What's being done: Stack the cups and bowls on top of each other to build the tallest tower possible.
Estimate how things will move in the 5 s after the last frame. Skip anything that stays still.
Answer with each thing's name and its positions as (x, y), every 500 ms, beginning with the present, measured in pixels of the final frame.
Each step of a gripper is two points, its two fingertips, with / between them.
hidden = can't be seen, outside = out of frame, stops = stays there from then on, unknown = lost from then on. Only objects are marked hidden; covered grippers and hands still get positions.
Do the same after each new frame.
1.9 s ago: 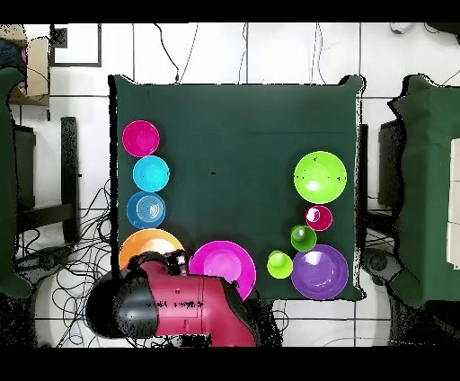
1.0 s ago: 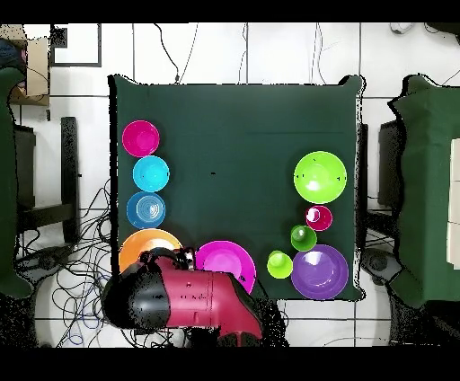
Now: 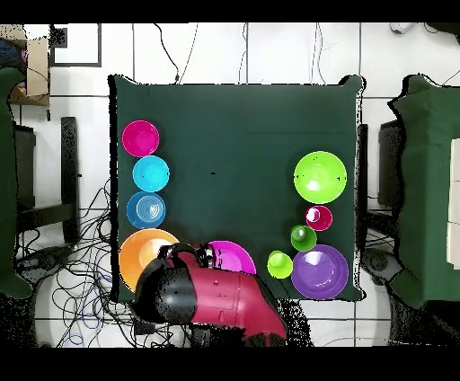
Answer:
gripper: (188, 244)/(205, 244) (211, 241)/(228, 243) (232, 247)/(248, 249) (235, 249)/(250, 251) (235, 255)/(250, 256) (236, 270)/(250, 272) (235, 282)/(249, 285) (238, 283)/(252, 287) (243, 287)/(257, 291) (242, 290)/(256, 294) (239, 296)/(253, 299)

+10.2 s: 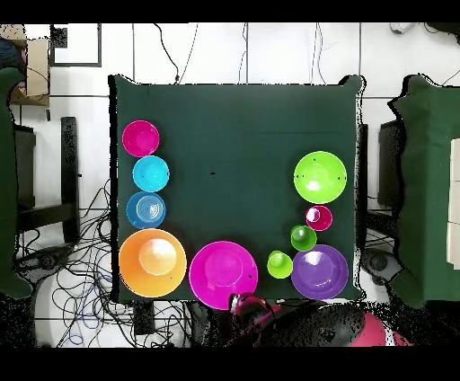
large magenta bowl: (224, 275) (223, 275) (223, 275) (220, 277) (220, 277) (220, 277) (218, 277) (216, 275) (213, 274) (213, 270) (212, 268)
gripper: (238, 296)/(252, 298) (239, 293)/(252, 294) (240, 292)/(253, 294) (245, 289)/(248, 289) (245, 288)/(248, 289) (245, 288)/(248, 288) (244, 285)/(248, 286) (243, 281)/(245, 282) (242, 277)/(244, 277) (242, 270)/(244, 270) (242, 263)/(244, 263)

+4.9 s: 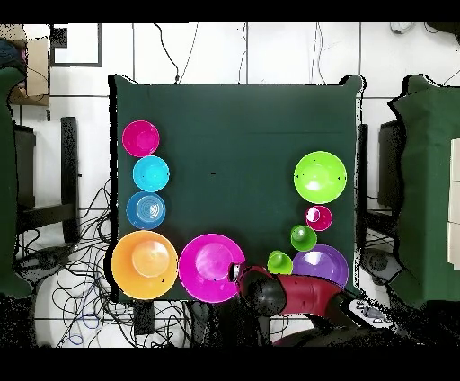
large magenta bowl: (212, 268) (212, 266) (212, 265) (213, 262) (214, 254) (214, 248) (216, 242) (219, 234) (221, 222) (220, 214) (218, 210)
gripper: (242, 264)/(244, 265) (242, 260)/(243, 260) (242, 257)/(244, 257) (242, 252)/(244, 252) (242, 244)/(244, 244) (243, 236)/(244, 236) (245, 230)/(246, 230) (247, 220)/(248, 220) (250, 210)/(250, 210) (247, 201)/(248, 201) (246, 198)/(247, 198)

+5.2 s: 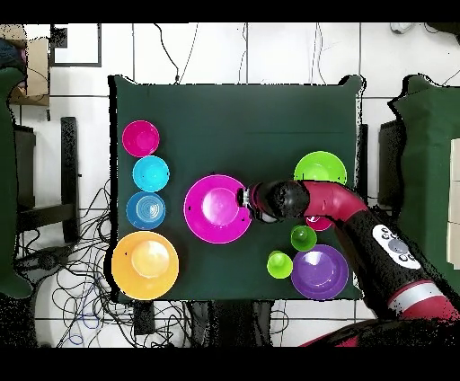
large magenta bowl: (218, 209) (217, 202) (217, 199) (217, 199) (218, 197) (219, 196) (221, 194) stops
gripper: (246, 197)/(246, 197) (245, 190)/(246, 190) (245, 188)/(245, 188) (246, 188)/(246, 188) (246, 186)/(246, 186) (247, 185)/(247, 185) (249, 184)/(249, 184) (245, 184)/(258, 184) (249, 185)/(261, 185) (249, 183)/(262, 183) (255, 173)/(268, 173)

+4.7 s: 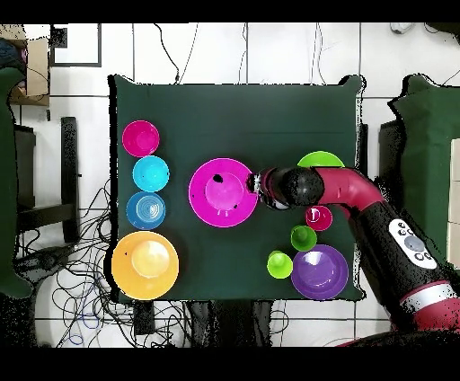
gripper: (251, 180)/(264, 179) (259, 169)/(273, 169) (263, 166)/(278, 165) (263, 171)/(278, 170) (260, 177)/(275, 175) (252, 183)/(268, 181) (244, 185)/(259, 182) (239, 191)/(254, 187) (241, 199)/(256, 196) (243, 201)/(258, 198) (255, 202)/(271, 200)

